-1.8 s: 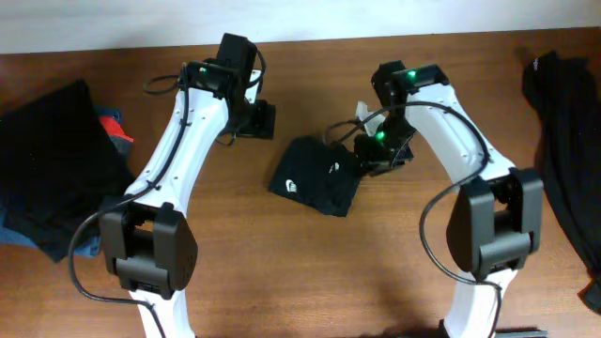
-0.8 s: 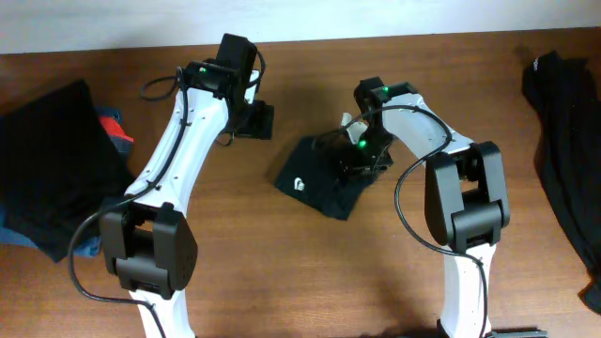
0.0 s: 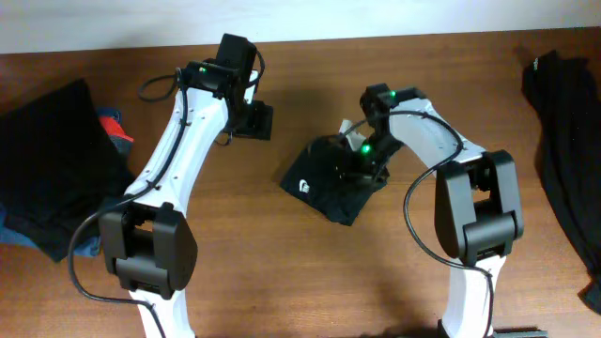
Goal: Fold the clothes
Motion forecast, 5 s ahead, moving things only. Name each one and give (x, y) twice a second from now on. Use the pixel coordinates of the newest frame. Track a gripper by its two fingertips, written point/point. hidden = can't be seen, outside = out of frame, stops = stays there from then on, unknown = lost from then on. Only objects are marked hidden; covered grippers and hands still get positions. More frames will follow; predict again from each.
folded black garment with white logo: (332, 180) (329, 182) (336, 182) (339, 183) (339, 183) (318, 188) (289, 198) (288, 199) (276, 177) (273, 172) (273, 172)
robot's left gripper: (226, 129)/(265, 132) (226, 128)/(265, 132) (226, 128)/(265, 132) (226, 128)/(265, 132) (225, 128)/(264, 131) (225, 129)/(264, 132) (223, 139)/(263, 143) (267, 214)/(270, 214) (245, 163)/(259, 163) (224, 166)/(249, 159) (235, 177)/(266, 164)
robot's right gripper: (331, 189)/(346, 189) (334, 206)/(336, 206) (357, 210)/(364, 209) (359, 174)/(369, 172) (349, 180)/(361, 177) (338, 187)/(349, 185) (308, 162)/(322, 158) (389, 132)/(405, 131) (391, 139)/(407, 138) (388, 136)/(405, 135) (360, 144)/(377, 140)

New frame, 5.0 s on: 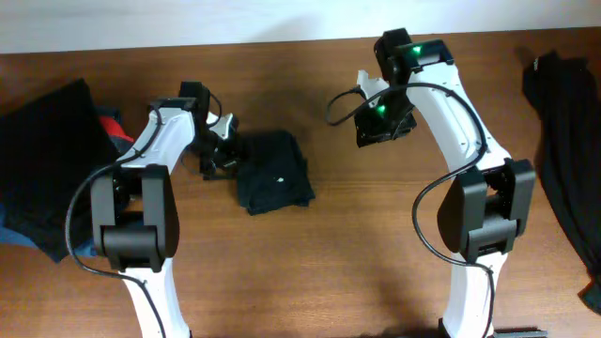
folded black garment with white logo: (273, 172) (278, 175) (212, 142) (144, 144) (86, 149) (75, 133) (87, 121) (77, 134) (63, 146) (57, 150) (57, 148)
robot's left gripper: (235, 177)/(266, 164) (270, 178)/(270, 178) (212, 144)/(212, 144) (149, 147)/(149, 147) (62, 146)/(63, 146) (48, 129)/(48, 129) (63, 111)/(63, 111) (50, 131)/(50, 131) (24, 161)/(32, 157) (19, 157)/(28, 150) (14, 125)/(14, 125)
robot's right gripper: (360, 144)/(377, 140) (359, 146)/(377, 141) (367, 146)/(385, 142) (368, 148)/(386, 143) (369, 151)/(387, 146) stops

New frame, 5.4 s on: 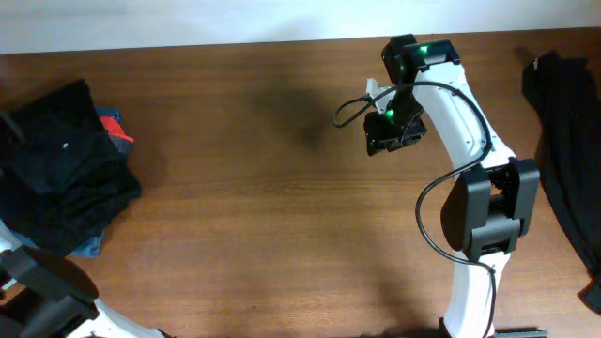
robot's left gripper: (24, 143)/(24, 143) (29, 114)/(29, 114) (68, 140)/(68, 140) (25, 95)/(53, 83) (112, 93)/(158, 88) (130, 138)/(181, 136) (144, 209)/(199, 214) (149, 223)/(202, 227) stops
robot's right gripper: (370, 153)/(387, 149) (370, 153)/(387, 149) (370, 154)/(388, 150) (366, 149)/(391, 143) (402, 128)/(443, 127) (429, 133)/(480, 129) (432, 223)/(485, 212) (430, 238)/(483, 227) (427, 224)/(483, 206) (413, 208)/(464, 193) (412, 210)/(462, 196)

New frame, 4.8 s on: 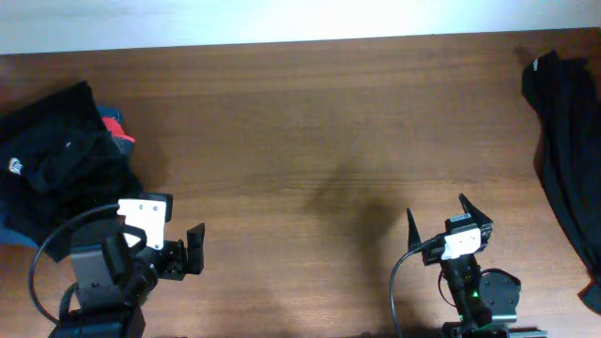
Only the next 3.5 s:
robot's left gripper: (150, 223)/(203, 228) (150, 223)/(203, 228) (156, 216)/(206, 220) (154, 198)/(208, 207) (149, 216)/(202, 219) stops

